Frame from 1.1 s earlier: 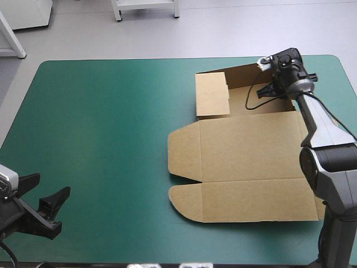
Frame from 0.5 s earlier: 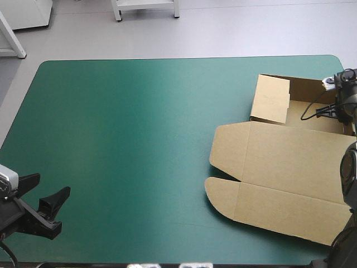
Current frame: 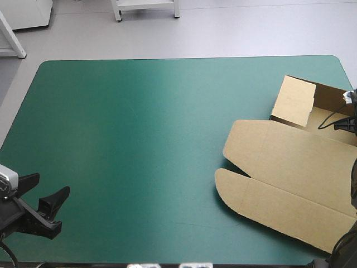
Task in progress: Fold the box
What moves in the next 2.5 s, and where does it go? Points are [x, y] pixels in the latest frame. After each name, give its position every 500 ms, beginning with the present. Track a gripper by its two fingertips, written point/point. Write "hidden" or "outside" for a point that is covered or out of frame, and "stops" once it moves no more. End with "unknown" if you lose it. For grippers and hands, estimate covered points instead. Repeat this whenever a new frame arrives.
left gripper: [38, 175]/[69, 188] [38, 175]/[69, 188] [38, 175]/[69, 188] [40, 178]/[69, 190] [45, 188]/[71, 198] [49, 195]/[72, 204]

